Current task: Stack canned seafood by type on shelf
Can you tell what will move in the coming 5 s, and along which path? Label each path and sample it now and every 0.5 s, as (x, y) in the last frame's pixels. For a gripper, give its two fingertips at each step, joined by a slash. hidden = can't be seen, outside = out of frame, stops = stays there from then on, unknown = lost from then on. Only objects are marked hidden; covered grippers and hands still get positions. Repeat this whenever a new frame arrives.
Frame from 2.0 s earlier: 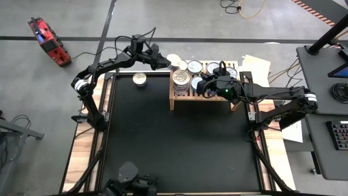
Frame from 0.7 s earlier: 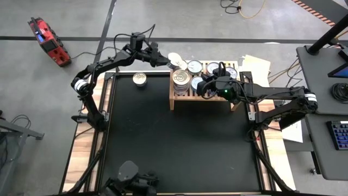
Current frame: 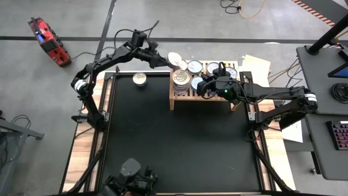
gold-lidded seafood can: (140, 80) (140, 80) (140, 80) (140, 80) (140, 80) (140, 80) (140, 80) (140, 80) (140, 80) (140, 86) (147, 98)
left gripper: (176, 68)/(171, 60) (176, 68)/(172, 61) (176, 68)/(172, 61) (176, 68)/(173, 62) (173, 69)/(172, 62) (169, 68)/(168, 61) (151, 73)/(154, 67) (138, 81)/(146, 76) (137, 85)/(146, 80) (138, 91)/(146, 86) (145, 103)/(153, 97)
right gripper: (200, 82)/(200, 73) (200, 82)/(200, 73) (200, 82)/(200, 73) (200, 82)/(200, 73) (200, 82)/(200, 73) (200, 82)/(200, 74) (200, 83)/(200, 75) (199, 84)/(199, 75) (199, 83)/(199, 74) (199, 76)/(199, 67) (201, 73)/(200, 65)

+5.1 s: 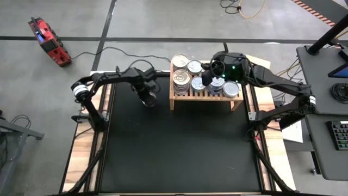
gold-lidded seafood can: (149, 100) (151, 103) (152, 106) (153, 105) (153, 105) (153, 105) (153, 112) (154, 120) (154, 122) (154, 122) (163, 126)
left gripper: (146, 105)/(155, 100) (148, 108)/(157, 102) (151, 111)/(158, 105) (152, 111)/(156, 102) (153, 112)/(153, 102) (152, 113)/(152, 102) (152, 118)/(152, 108) (152, 127)/(154, 116) (153, 130)/(155, 118) (153, 130)/(155, 118) (159, 134)/(162, 123)
right gripper: (202, 73)/(201, 65) (202, 77)/(199, 71) (202, 82)/(198, 77) (206, 83)/(202, 78) (206, 83)/(203, 78) (210, 90)/(207, 84) (212, 104)/(210, 98) (212, 117)/(209, 111) (209, 123)/(208, 116) (207, 125)/(206, 118) (198, 124)/(196, 118)

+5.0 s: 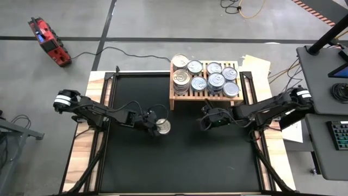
gold-lidded seafood can: (163, 126) (165, 134) (165, 134) (165, 134) (165, 134) (165, 134) (164, 134) (163, 134) (163, 134) (168, 131) (172, 120)
left gripper: (159, 134)/(162, 123) (160, 140)/(164, 131) (159, 140)/(163, 131) (158, 140)/(162, 131) (157, 139)/(161, 132) (157, 139)/(160, 133) (158, 139)/(161, 135) (157, 139)/(161, 136) (157, 140)/(160, 136) (153, 139)/(156, 135) (152, 134)/(156, 130)
right gripper: (198, 124)/(196, 118) (186, 127)/(184, 121) (180, 132)/(179, 126) (175, 136)/(173, 130) (173, 136)/(171, 132) (172, 136)/(170, 133) (167, 138)/(167, 133) (162, 140)/(162, 130) (162, 139)/(162, 129) (167, 135)/(167, 126) (173, 126)/(173, 117)

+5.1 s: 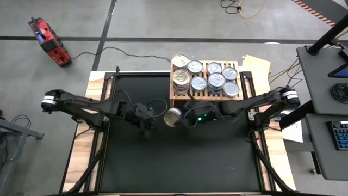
gold-lidded seafood can: (173, 118) (172, 100) (172, 93) (172, 93) (172, 94) (173, 94) (173, 93) (173, 93) (174, 84) (174, 71) (175, 59)
left gripper: (152, 132)/(156, 128) (152, 107)/(156, 105) (158, 100)/(159, 98) (153, 84)/(154, 82) (159, 89)/(161, 81) (165, 95)/(167, 84) (170, 96)/(170, 86) (173, 94)/(171, 87) (172, 85)/(170, 82) (173, 69)/(171, 70) (174, 55)/(172, 58)
right gripper: (174, 124)/(174, 115) (173, 107)/(175, 99) (172, 101)/(175, 94) (172, 101)/(175, 94) (173, 102)/(176, 95) (174, 102)/(177, 95) (175, 102)/(177, 94) (175, 102)/(178, 92) (181, 96)/(185, 84) (188, 92)/(193, 81) (195, 88)/(199, 79)

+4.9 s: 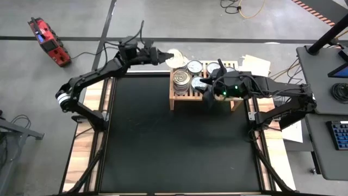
right gripper: (195, 89)/(200, 80) (196, 83)/(198, 76) (196, 77)/(196, 72) stops

